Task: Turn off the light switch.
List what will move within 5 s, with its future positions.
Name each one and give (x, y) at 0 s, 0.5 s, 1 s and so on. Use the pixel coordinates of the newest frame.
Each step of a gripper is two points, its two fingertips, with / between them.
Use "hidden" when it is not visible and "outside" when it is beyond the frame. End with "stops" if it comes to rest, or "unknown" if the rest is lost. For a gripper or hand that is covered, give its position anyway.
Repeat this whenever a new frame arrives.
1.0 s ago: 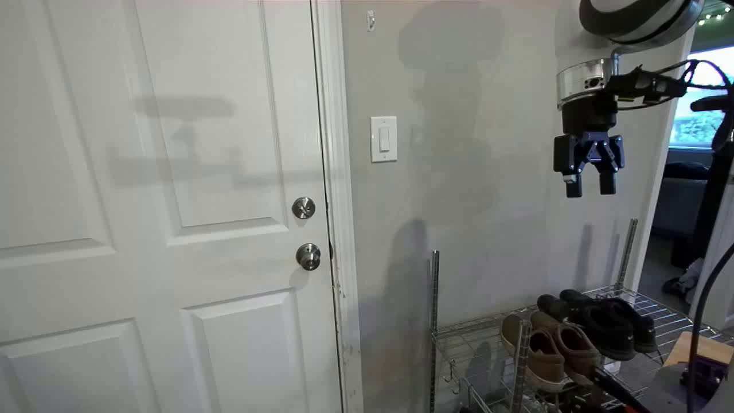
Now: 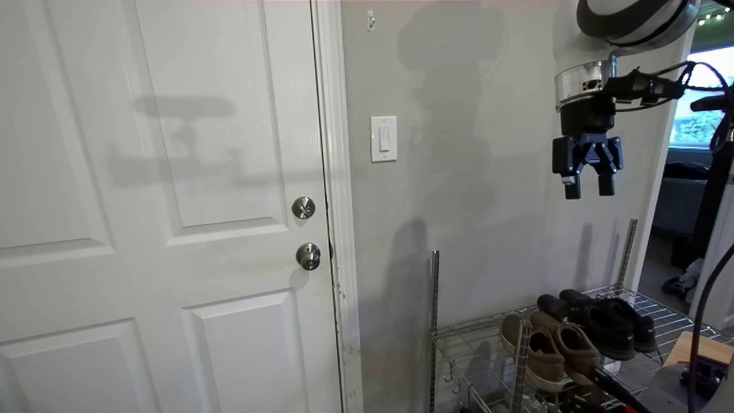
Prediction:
gripper: (607, 196)/(575, 200) (567, 224)/(542, 228) (502, 232)/(495, 233) (462, 215)/(461, 215) (431, 186)/(430, 186) (437, 189)/(432, 192) (489, 214)/(474, 223) (497, 210)/(480, 220) (489, 191)/(471, 198) (488, 192)/(472, 199) (450, 182)/(442, 184)

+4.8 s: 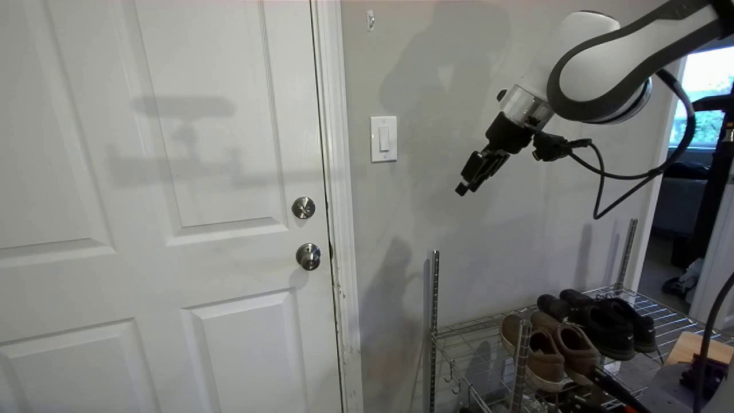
gripper: (472, 190)/(461, 194) (417, 170)/(415, 171) (391, 126)/(391, 126) (402, 116)/(401, 116) (402, 132)/(402, 132) (397, 132)/(397, 132) (392, 153)/(392, 153) (390, 149)/(390, 149) (384, 147)/(384, 147) stops

